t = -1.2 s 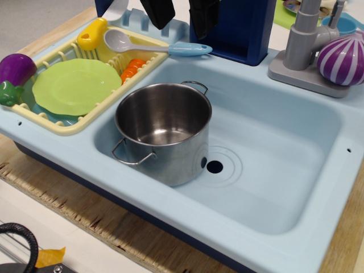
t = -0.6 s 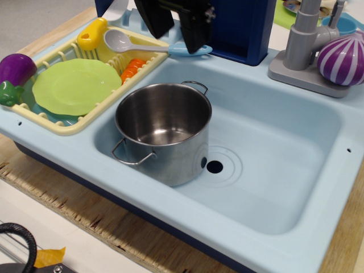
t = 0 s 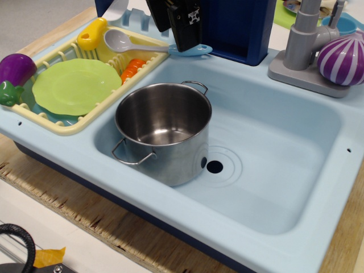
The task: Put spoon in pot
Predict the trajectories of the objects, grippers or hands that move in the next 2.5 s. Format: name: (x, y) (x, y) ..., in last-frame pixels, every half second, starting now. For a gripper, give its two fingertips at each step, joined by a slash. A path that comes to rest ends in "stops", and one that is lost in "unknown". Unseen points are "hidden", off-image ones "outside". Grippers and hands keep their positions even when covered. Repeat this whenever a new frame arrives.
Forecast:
gray spoon with blue handle: (155, 46) (155, 46) (156, 47) (160, 50) (163, 54) (166, 57)
black robot gripper: (166, 30)/(187, 48) (168, 38)/(187, 56) (171, 47)/(184, 60) (179, 49)/(189, 58) (184, 49)/(195, 57) (189, 48)/(200, 57)

